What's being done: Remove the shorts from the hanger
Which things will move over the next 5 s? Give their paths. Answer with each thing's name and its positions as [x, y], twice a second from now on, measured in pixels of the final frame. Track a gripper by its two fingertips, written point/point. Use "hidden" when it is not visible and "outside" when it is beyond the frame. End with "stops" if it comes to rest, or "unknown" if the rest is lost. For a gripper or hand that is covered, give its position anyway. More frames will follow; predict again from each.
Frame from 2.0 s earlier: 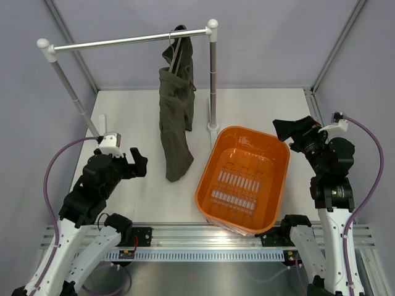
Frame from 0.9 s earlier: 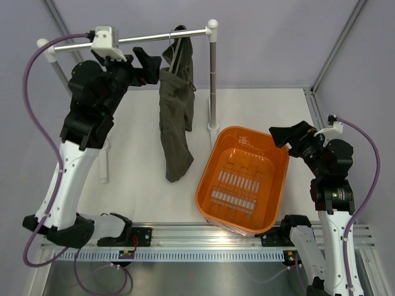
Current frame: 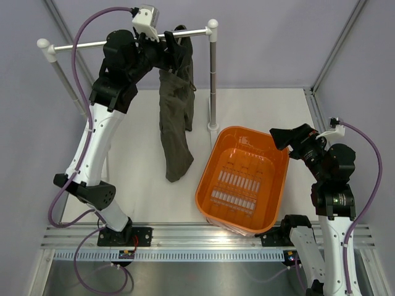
olive green shorts: [177, 106] [177, 106] [177, 103] [177, 100] [176, 96] [173, 98] [169, 95] [163, 112] [161, 133] [158, 161] [156, 163]
grey clothes hanger: [174, 64] [174, 64] [174, 63] [175, 62] [174, 62] [171, 62] [166, 59] [163, 75] [162, 100] [166, 135] [164, 139]
robot's left gripper: [168, 44]/[186, 48] [172, 48]/[189, 52] [173, 49]/[189, 53] [171, 52]/[181, 54] [173, 56]/[177, 57] [173, 56]/[174, 56] [165, 52]/[165, 52] [165, 69]/[165, 69] [162, 92]/[162, 92] [172, 127]/[172, 127] [169, 130]/[169, 130]
robot's right gripper: [272, 129]/[287, 136] [271, 130]/[285, 137] [269, 129]/[283, 136] [268, 129]/[282, 136] [268, 128]/[282, 135] [267, 129]/[281, 135] [265, 130]/[279, 135] [262, 132]/[276, 136] [235, 129]/[249, 129] [201, 116]/[217, 113] [188, 116]/[203, 113]

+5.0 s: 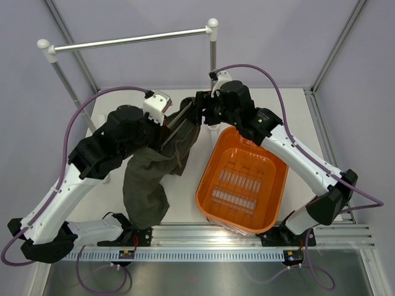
olive green shorts: [156, 163] [155, 166] [154, 165] [152, 172] [155, 175] [160, 176] [161, 176] [167, 181] [185, 185] [216, 96] [330, 99]
grey clothes hanger: [164, 139] [160, 144] [156, 142] [153, 132] [154, 109] [138, 94] [114, 94] [87, 86] [63, 72] [121, 101] [129, 118]
robot's left gripper: [169, 130]/[169, 130] [165, 134]/[165, 134] [162, 135]/[162, 136] [154, 126]/[154, 127] [154, 102]/[155, 102] [138, 84]/[138, 84] [112, 87]/[112, 87] [92, 95]/[92, 95] [72, 86]/[72, 86] [123, 97]/[124, 97] [129, 115]/[129, 115]
robot's right gripper: [188, 116]/[203, 113] [194, 108]/[195, 108] [196, 103]/[196, 103] [187, 119]/[187, 119] [165, 150]/[165, 150] [162, 163]/[162, 163] [163, 158]/[163, 157] [181, 148]/[181, 148] [180, 142]/[180, 142] [246, 27]/[247, 27] [370, 25]/[371, 25]

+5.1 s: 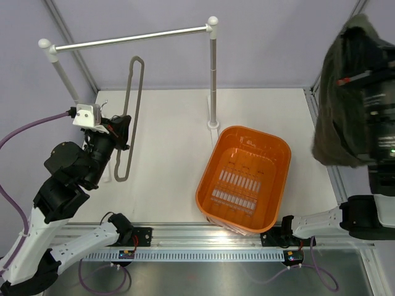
olive green shorts: [349, 102] [246, 113] [241, 130] [239, 158] [238, 179] stops
grey clothes hanger: [129, 120] [131, 123] [136, 124] [142, 125] [147, 122] [151, 107] [156, 85] [154, 67] [155, 61] [154, 62] [152, 65]
robot's left gripper: [130, 116]/[130, 116] [133, 118]/[133, 118] [137, 119]/[137, 119] [146, 121]/[146, 121] [153, 115]/[153, 115] [153, 101]/[154, 101] [160, 78]/[160, 78] [157, 59]/[157, 59] [157, 54]/[157, 54] [154, 54]/[154, 54] [154, 57]/[155, 57]
robot's right gripper: [348, 27]/[348, 27] [265, 40]/[266, 40] [277, 109]/[277, 109] [234, 147]/[234, 147] [221, 155]/[240, 152] [224, 146]/[244, 141] [223, 144]/[243, 138] [223, 144]/[244, 137] [222, 143]/[243, 135] stops

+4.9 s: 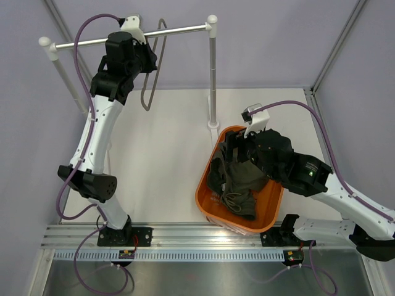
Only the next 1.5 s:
grey clothes hanger: [153, 64] [148, 68] stops
robot's left gripper: [154, 57]/[155, 57] [149, 59]/[155, 58] [134, 61]/[147, 60] [143, 74]/[159, 76]

